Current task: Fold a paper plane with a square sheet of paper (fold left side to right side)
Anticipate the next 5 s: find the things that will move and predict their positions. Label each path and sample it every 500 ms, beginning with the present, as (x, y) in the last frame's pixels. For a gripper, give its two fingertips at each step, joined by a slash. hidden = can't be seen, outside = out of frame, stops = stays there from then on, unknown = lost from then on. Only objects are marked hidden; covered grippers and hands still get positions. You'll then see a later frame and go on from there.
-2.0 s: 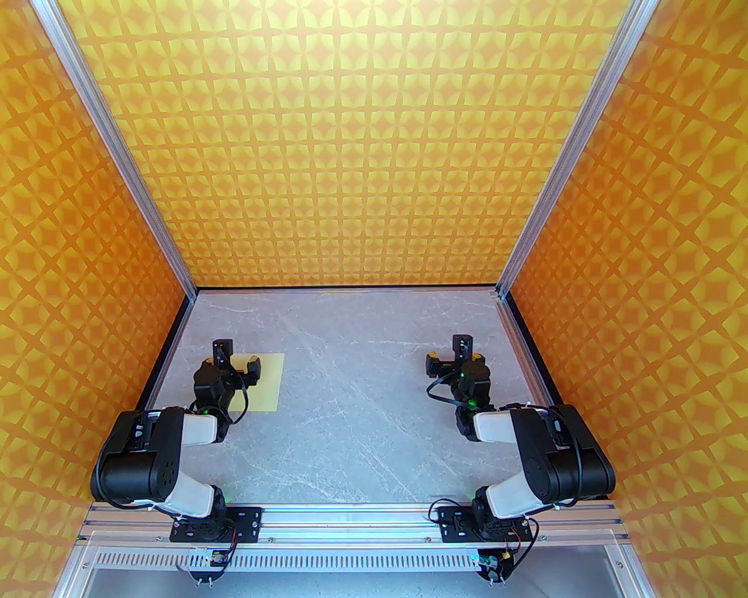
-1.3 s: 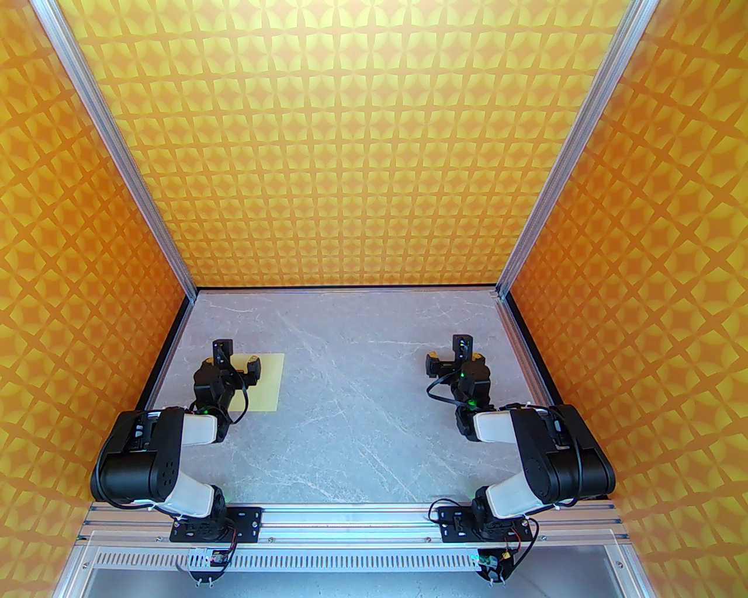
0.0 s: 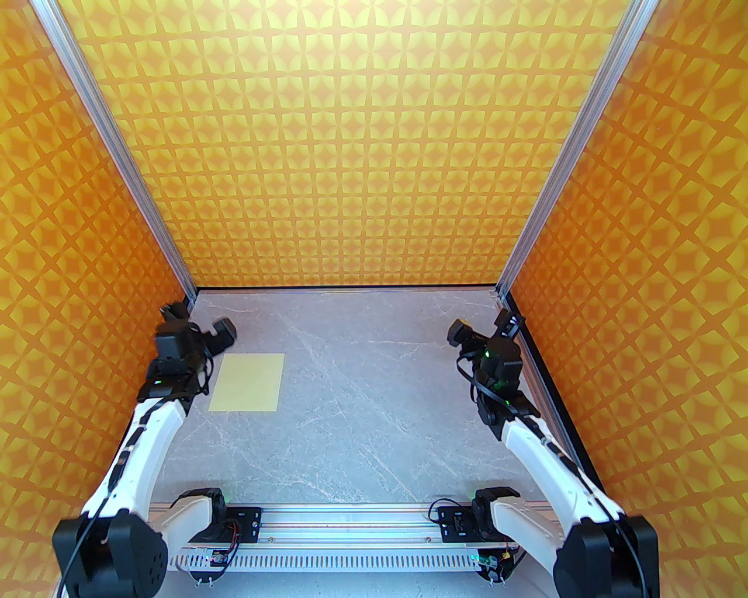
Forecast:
yellow paper sheet: (248, 382) (250, 382) (272, 383) (320, 382) (320, 382) (320, 382) (324, 383) (330, 384) (332, 382) stops
left gripper: (193, 340)/(215, 332) (252, 374)/(256, 373) (288, 378)/(293, 378) (330, 375)/(334, 375) (291, 361)/(296, 361) (271, 368)/(275, 368) (283, 375)/(287, 376) (297, 378)/(301, 379) (306, 377)/(311, 380) (311, 371)/(318, 377) (307, 360)/(317, 370)
right gripper: (462, 322)/(493, 342) (450, 349)/(461, 355) (445, 358)/(450, 360) (437, 359)/(442, 361) (399, 363)/(403, 364) (359, 371)/(363, 369) (353, 377)/(356, 376) (358, 381)/(361, 380) stops

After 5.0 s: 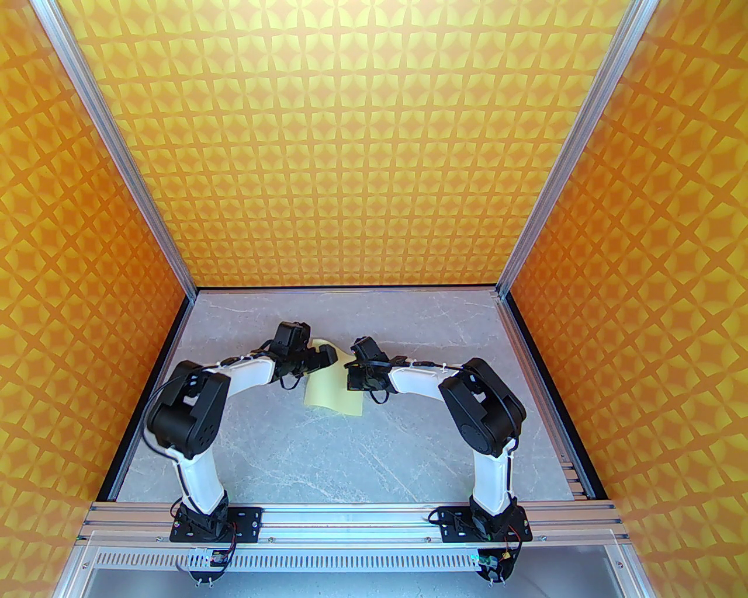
yellow paper sheet: (334, 377) (333, 385) (340, 384) (345, 386) (347, 387) (347, 387) (349, 384) stops
left gripper: (307, 360)/(317, 370) (302, 371)/(311, 378) (314, 368)/(318, 370) (332, 370)/(335, 372) (338, 371)/(340, 374) (335, 370)/(338, 373) (340, 369)/(342, 371) (333, 368)/(335, 370) (332, 370)/(334, 373) (339, 377)/(342, 380) (341, 378)/(343, 381)

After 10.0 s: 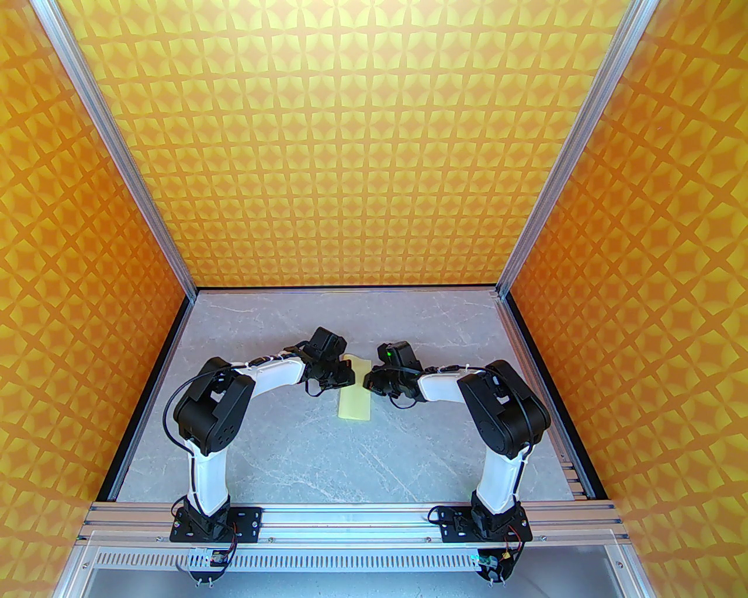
left gripper: (344, 378)/(346, 381) (340, 382)/(342, 384) (340, 379)/(342, 381) (340, 373)/(342, 375) (340, 367)/(342, 370) (337, 361)/(339, 364) (332, 363)/(334, 365) (334, 380)/(336, 383) (336, 389)/(338, 392) (338, 398)/(340, 401) (336, 404)/(338, 406)

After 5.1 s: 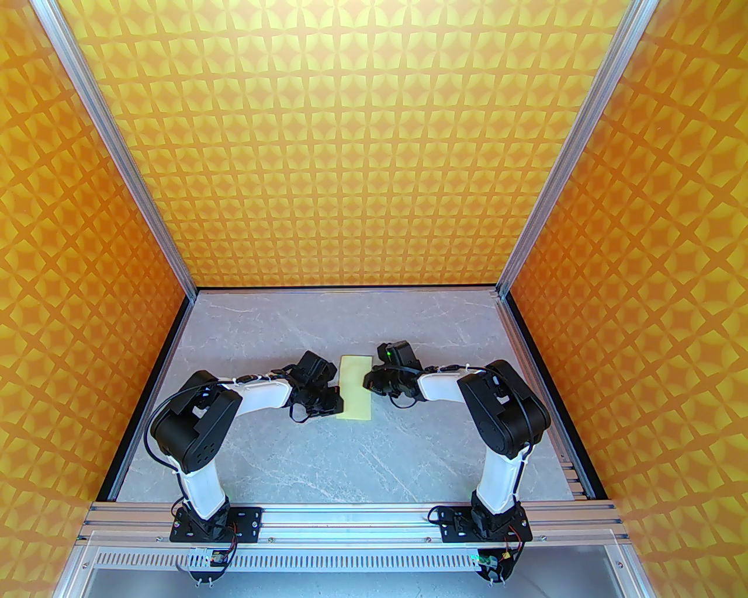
left gripper: (335, 405)/(338, 408) (337, 381)/(339, 383) (336, 368)/(338, 371) (337, 372)/(339, 374) stops
right gripper: (366, 385)/(368, 382) (366, 383)/(368, 380) (365, 383)/(367, 380) (361, 384)/(363, 381) (344, 389)/(346, 386) (340, 397)/(342, 394) (341, 399)/(344, 396) (342, 399)/(344, 395) (343, 394)/(345, 391) (360, 382)/(363, 379) (366, 384)/(368, 381)

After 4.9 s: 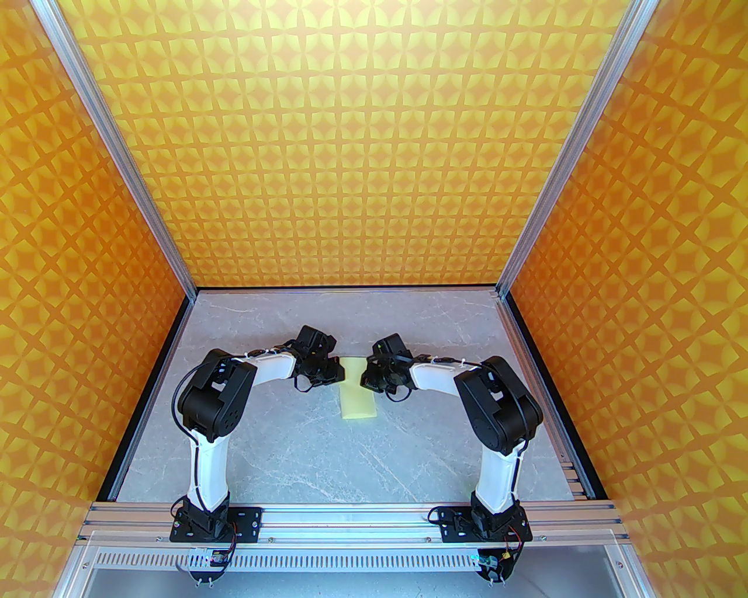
left gripper: (338, 375)/(340, 377) (337, 377)/(339, 380) (336, 383)/(338, 388) stops

